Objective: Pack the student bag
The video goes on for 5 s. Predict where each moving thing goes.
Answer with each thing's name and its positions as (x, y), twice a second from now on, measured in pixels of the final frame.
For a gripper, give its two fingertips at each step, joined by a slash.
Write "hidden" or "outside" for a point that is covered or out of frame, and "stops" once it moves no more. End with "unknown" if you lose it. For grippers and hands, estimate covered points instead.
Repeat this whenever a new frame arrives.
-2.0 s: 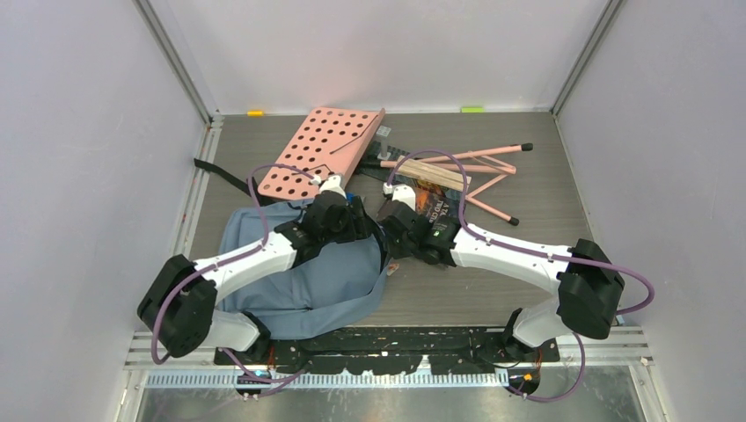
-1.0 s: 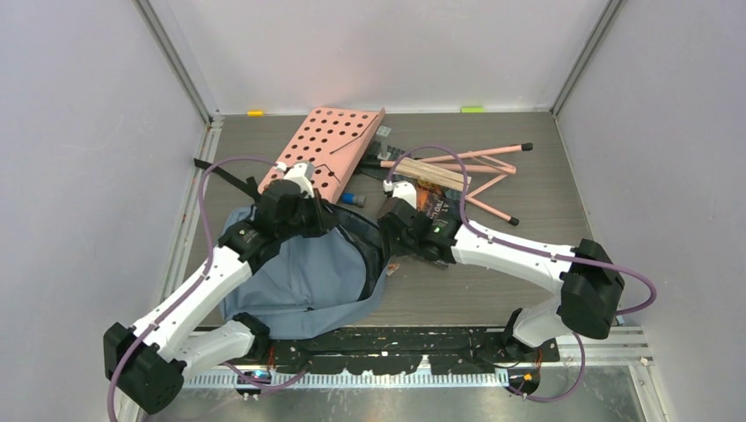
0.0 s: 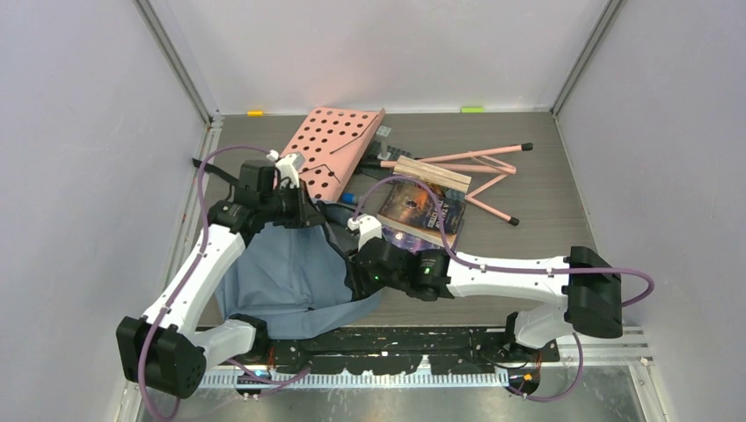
light blue Treehouse book: (430, 178) (430, 178) (430, 178) (430, 178) (430, 178) (430, 178) (430, 178) (430, 178) (431, 179) (433, 176) (464, 138)
left gripper: (323, 217)/(321, 223) (328, 224)/(326, 230) (331, 237)/(328, 243) (330, 253)/(328, 258) (310, 233)/(308, 239) (295, 231)/(292, 237) (288, 231)/(284, 237) stops
right gripper: (350, 281)/(353, 287) (341, 284)/(344, 290) (333, 285)/(337, 291) (328, 284)/(331, 290) (352, 253)/(359, 257) (394, 217)/(411, 210) (412, 197)/(432, 185) (410, 191)/(429, 178) (420, 187)/(430, 175) (426, 185)/(434, 173) (460, 146)/(470, 143)

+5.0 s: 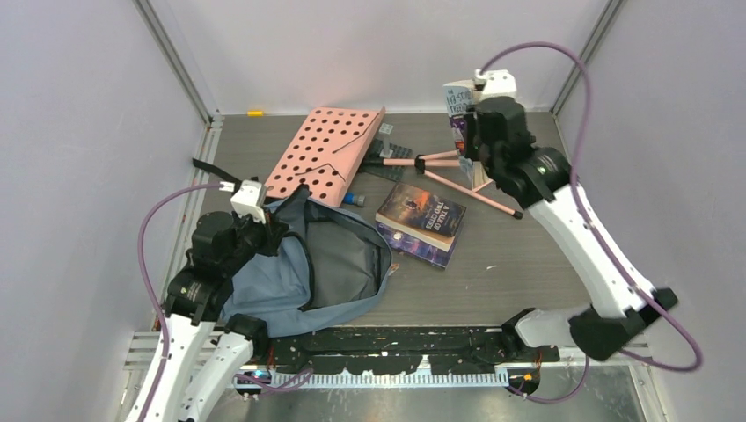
light blue Treehouse book: (467, 134) (398, 198) (339, 230) (327, 246) (315, 251) (301, 253) (298, 256) (301, 256) (294, 256) hidden hidden
right gripper: (464, 142)/(473, 140) (400, 200)/(406, 206) (344, 231)/(350, 237) (329, 246)/(335, 252) (318, 249)/(324, 255) (308, 245)/(313, 252) (306, 244)/(310, 252) (311, 246)/(316, 254) (302, 239)/(306, 248) (294, 239)/(299, 249) (324, 227)/(326, 257)

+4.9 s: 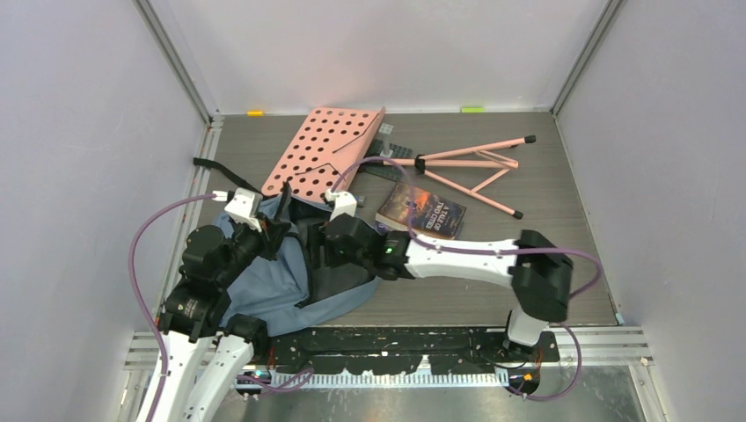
dark A Tale of Two Cities book: (421, 215) (421, 215) (421, 215) (421, 215) (421, 215) (416, 210) (446, 201) (486, 198) (467, 229) (464, 230) (461, 231)
purple galaxy-cover book: (416, 235) (416, 235) (416, 235) (416, 235) (416, 235) (418, 235) (441, 237) stops
right gripper: (311, 232)/(315, 261) (425, 189)/(415, 220) (461, 203)/(476, 218) (455, 196)/(469, 216) (448, 194)/(460, 211) (448, 190)/(454, 199) (471, 172)/(478, 180) (490, 167)/(498, 173) (458, 194)/(467, 194) (457, 203)/(467, 204) (456, 212)/(467, 214)

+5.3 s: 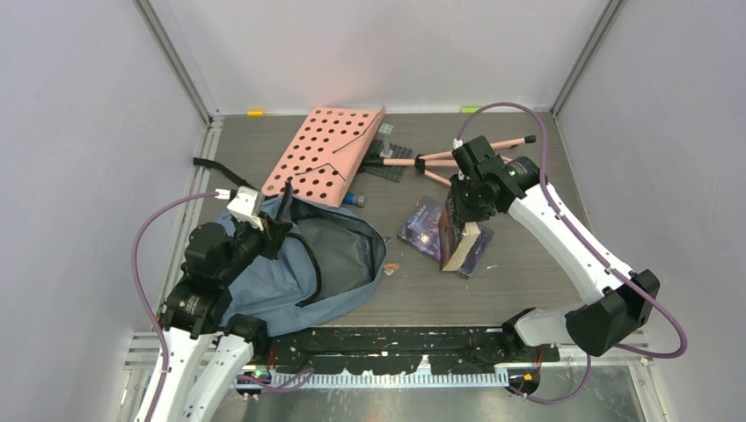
blue backpack: (301, 265) (301, 265) (301, 265) (297, 265) (293, 265) (289, 265) (288, 265) (276, 264) stops
dark A Tale of Two Cities book: (459, 232) (445, 192) (379, 217) (333, 229) (320, 234) (311, 238) (310, 238) (296, 240) (293, 242) (300, 248) (306, 254)
right gripper: (456, 217)/(466, 219) (453, 188)/(461, 194) (392, 212)/(399, 219) (344, 226)/(351, 233) (328, 232)/(335, 239) (318, 235)/(325, 242) (317, 237)/(324, 244) (304, 238)/(311, 245) (302, 239)/(309, 246) (309, 244)/(317, 252) (327, 236)/(338, 248)

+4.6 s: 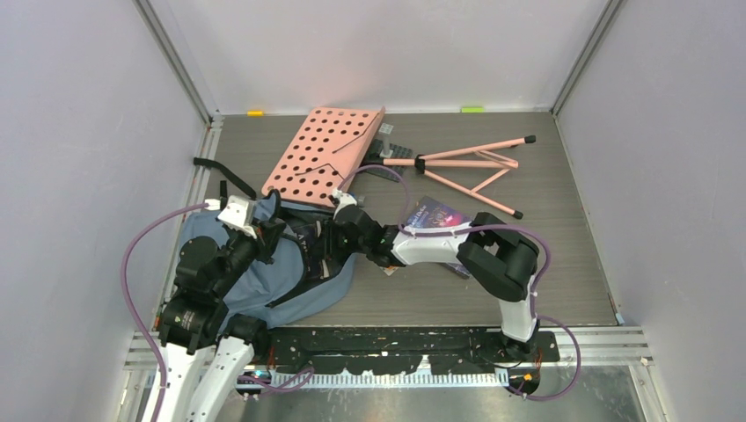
purple galaxy-cover book: (445, 237) (445, 237) (445, 237) (445, 237) (445, 237) (446, 236) (448, 232) (449, 227) (451, 223) (439, 240) (425, 259)
right gripper: (311, 245)/(319, 254) (331, 233)/(344, 246) (362, 226)/(380, 240) (426, 238)/(448, 243) (393, 241)/(411, 255) (382, 245)/(399, 261) (381, 243)/(395, 258) (389, 241)/(398, 251) (407, 229)/(415, 232) (413, 229)/(421, 227) (405, 238)/(413, 234)

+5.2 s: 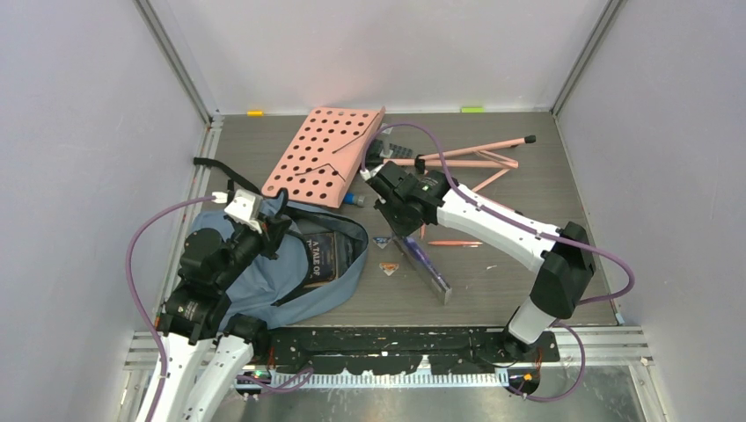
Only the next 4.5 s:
purple galaxy-cover book: (422, 263) (422, 263) (427, 266) (393, 237) (343, 227) (315, 249) (293, 252) stops
right gripper: (401, 238)/(409, 234) (403, 250)/(414, 245) (411, 253)/(422, 248) (385, 223)/(392, 224) (340, 212)/(346, 218) (317, 233)/(323, 238) (298, 218)/(303, 225) (296, 220)/(300, 228) (300, 229)/(304, 239) (303, 235)/(308, 245)

